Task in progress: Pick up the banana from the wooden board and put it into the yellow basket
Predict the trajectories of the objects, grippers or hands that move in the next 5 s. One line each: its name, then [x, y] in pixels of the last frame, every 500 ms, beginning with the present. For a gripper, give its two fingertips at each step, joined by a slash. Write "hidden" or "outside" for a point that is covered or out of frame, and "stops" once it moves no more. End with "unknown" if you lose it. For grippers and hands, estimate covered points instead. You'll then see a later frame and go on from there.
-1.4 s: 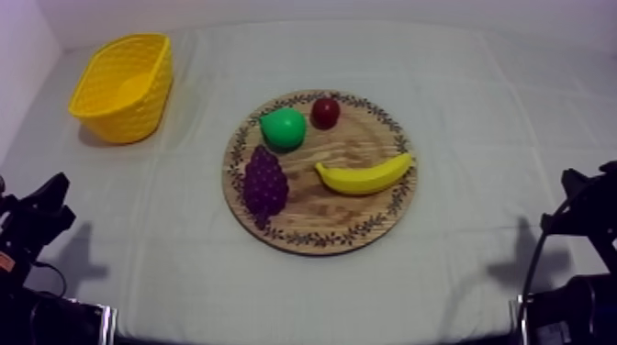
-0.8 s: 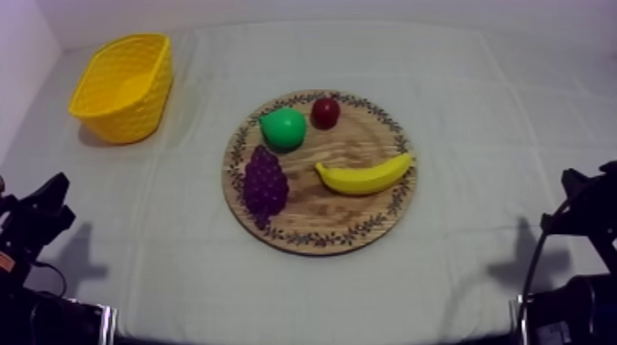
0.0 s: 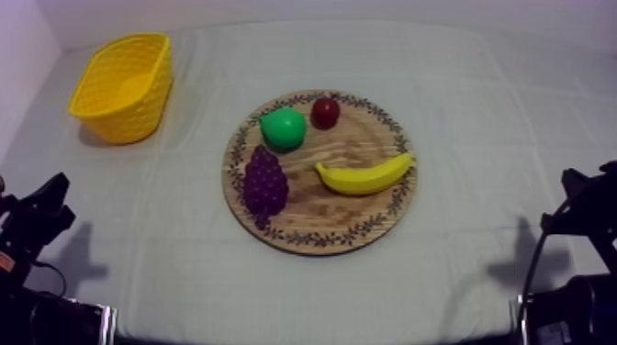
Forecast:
robot's left gripper: [66, 179]/[66, 179] [67, 180]/[67, 180] [66, 167]/[67, 167] [56, 86]/[56, 86] outside [272, 33]/[272, 33] [311, 109]/[312, 110] [293, 115]/[323, 165] [299, 130]/[330, 183] [326, 139]/[352, 189] [340, 150]/[363, 193]

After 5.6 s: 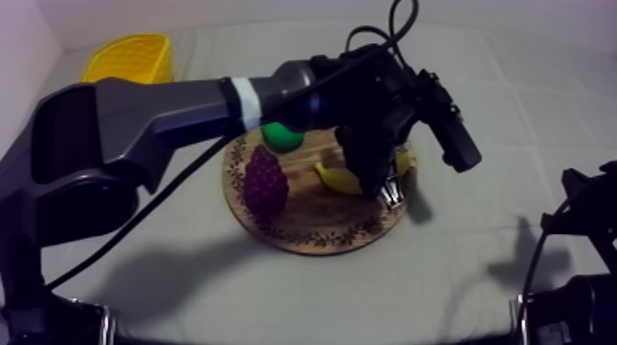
yellow banana: [364, 177] [350, 142] [335, 106] [240, 38] [142, 40] [115, 83] [115, 96] [115, 94] [116, 101] hidden hidden
robot's left gripper: [352, 153]/[371, 189] [348, 169]/[360, 190] [353, 138]/[365, 159] [247, 9]/[264, 25] [130, 15]/[147, 23] [114, 68]/[130, 72] [121, 85]/[138, 89] [121, 78]/[140, 82] [117, 74]/[137, 78] [105, 81]/[107, 81] [81, 135]/[82, 135]

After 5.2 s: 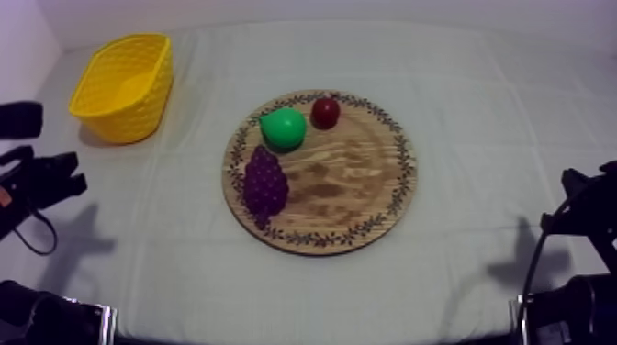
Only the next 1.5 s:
robot's left gripper: [77, 159]/[77, 159] [78, 192]/[78, 192] [72, 187]/[72, 187] [71, 183]/[71, 183]

